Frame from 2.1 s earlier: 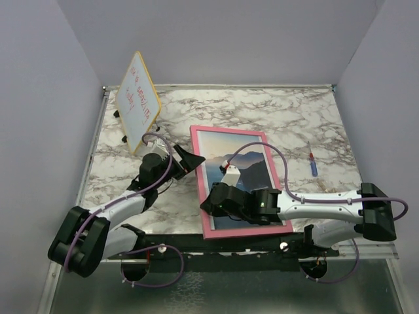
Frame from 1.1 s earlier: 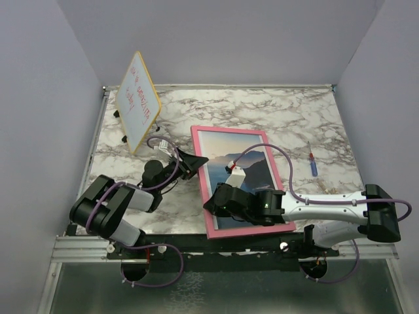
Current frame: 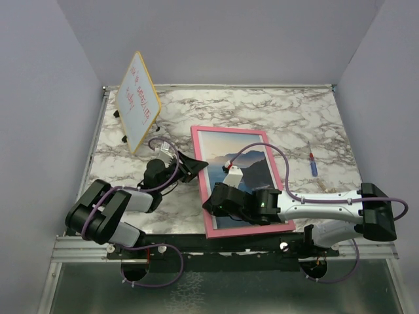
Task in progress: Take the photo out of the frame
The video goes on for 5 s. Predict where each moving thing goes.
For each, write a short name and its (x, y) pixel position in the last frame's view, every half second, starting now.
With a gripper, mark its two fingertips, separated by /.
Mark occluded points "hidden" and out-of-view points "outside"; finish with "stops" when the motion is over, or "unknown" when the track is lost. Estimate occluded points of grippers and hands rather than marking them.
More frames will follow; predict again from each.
pink picture frame with photo: (240, 179) (239, 180) (239, 180) (238, 179) (236, 176) (234, 172) (232, 168) (232, 164) stops
robot's left gripper: (204, 167)/(208, 163) (206, 167)/(208, 165) (205, 167)/(207, 165) (205, 167)/(207, 165) (204, 162)/(206, 160) (202, 158)/(204, 156) (200, 151)/(203, 149) (201, 144)/(205, 142) (200, 145)/(203, 143) stops
robot's right gripper: (205, 204)/(208, 204) (205, 205)/(208, 205) (205, 205)/(208, 205) (197, 200)/(217, 199) (213, 185)/(233, 184) (226, 188)/(247, 179) (221, 198)/(238, 176) (206, 223)/(220, 195) (206, 220)/(221, 199) (210, 220)/(224, 199) (209, 217)/(221, 202)

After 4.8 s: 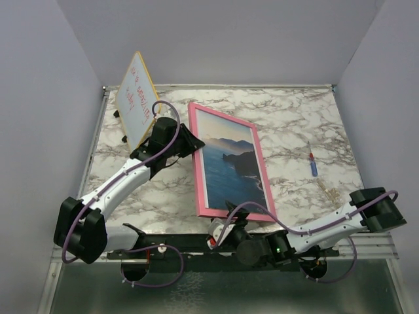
pink picture frame with photo: (232, 162) (231, 163) (230, 163) (230, 162) (230, 159) (231, 156) (233, 152) (241, 146) (252, 150) (256, 151) (259, 149)
robot's left gripper: (199, 145)/(203, 143) (198, 146)/(201, 144) (198, 146)/(201, 144) (197, 145)/(201, 143) (196, 143)/(203, 139) (188, 134)/(205, 127) (186, 125)/(202, 119) (182, 127)/(199, 120) (186, 143)/(202, 136) (184, 158)/(200, 151) (184, 176)/(199, 168)
robot's right gripper: (211, 218)/(224, 201) (207, 210)/(217, 198) (208, 206)/(215, 199) (209, 204)/(212, 201) (210, 202)/(213, 199) (213, 197)/(218, 192) (212, 194)/(218, 189) (222, 186)/(230, 183) (230, 191)/(236, 191) (241, 192)/(247, 192) (251, 191)/(256, 192)

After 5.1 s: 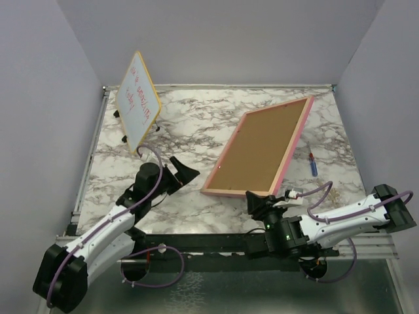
pink picture frame with photo: (259, 148) (260, 147) (259, 147) (258, 147) (258, 147) (257, 148) (250, 156) (247, 161) stops
robot's left gripper: (186, 181)/(199, 172) (202, 200)/(210, 188) (211, 204)/(215, 189) (217, 200)/(220, 185) (223, 195)/(223, 185) (222, 192)/(221, 186) (219, 192)/(219, 190) (217, 194)/(217, 192) (215, 198)/(216, 191) (216, 191)/(216, 182) (193, 175)/(209, 168)
robot's right gripper: (250, 191)/(256, 192) (249, 191)/(255, 191) (248, 191)/(254, 192) (247, 191)/(253, 192) (246, 192)/(251, 193) (246, 193)/(251, 194) (244, 198)/(255, 201) (264, 194)/(278, 198) (266, 187)/(281, 192) (264, 169)/(281, 176) (269, 170)/(285, 180)

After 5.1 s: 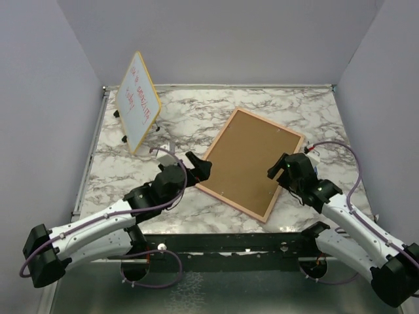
robot's left gripper: (191, 169)/(210, 163) (193, 146)/(215, 148) (203, 140)/(223, 146) (204, 139)/(222, 145) (205, 138)/(220, 143) (208, 142)/(217, 145) (210, 143)/(216, 144) stops
robot's right gripper: (269, 171)/(285, 181) (269, 167)/(287, 179) (276, 174)/(294, 186) (271, 176)/(289, 188) (266, 174)/(283, 185) (262, 182)/(279, 193) (263, 181)/(279, 192) (265, 181)/(281, 193) (270, 179)/(286, 191) (274, 178)/(285, 187) (278, 180)/(284, 185)

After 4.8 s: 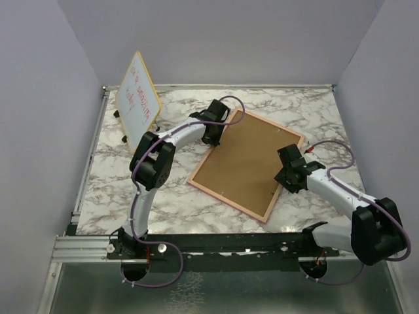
pink picture frame with photo: (247, 163) (243, 164) (236, 167) (230, 168) (226, 170) stops
robot's left gripper: (212, 144)/(214, 144) (211, 145)/(213, 146) (200, 154)/(202, 155) (189, 163)/(192, 163) (186, 168)/(188, 168) (185, 169)/(191, 170) (184, 166)/(199, 167) (180, 166)/(198, 168) (173, 164)/(196, 167) (170, 168)/(192, 171) (165, 167)/(188, 170)
robot's right gripper: (279, 180)/(286, 186) (280, 183)/(283, 185) (273, 182)/(275, 183) (267, 176)/(269, 177) (264, 176)/(266, 176) (261, 173)/(267, 175) (260, 173)/(268, 176) (263, 176)/(267, 178) (265, 180)/(272, 182) (272, 175)/(281, 181) (281, 177)/(290, 184)

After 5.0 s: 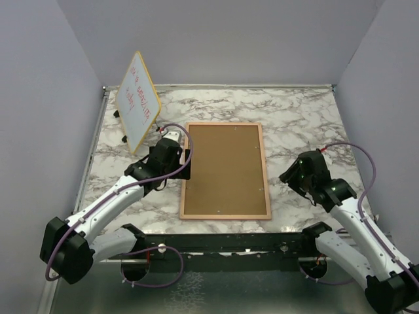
blue and red screwdriver: (313, 163) hidden (313, 163) (313, 163) (313, 163) (312, 163) (312, 163) (312, 162) (308, 159) (303, 161) (298, 164)
robot's right gripper: (281, 176)/(290, 183) (280, 159)/(295, 168) (308, 158)/(319, 169) (308, 154)/(319, 162) (310, 155)/(320, 163) (305, 165)/(314, 171) (307, 165)/(315, 170) (308, 166)/(311, 168) (305, 163)/(305, 164) (295, 168)/(299, 170) (295, 167)/(297, 168)

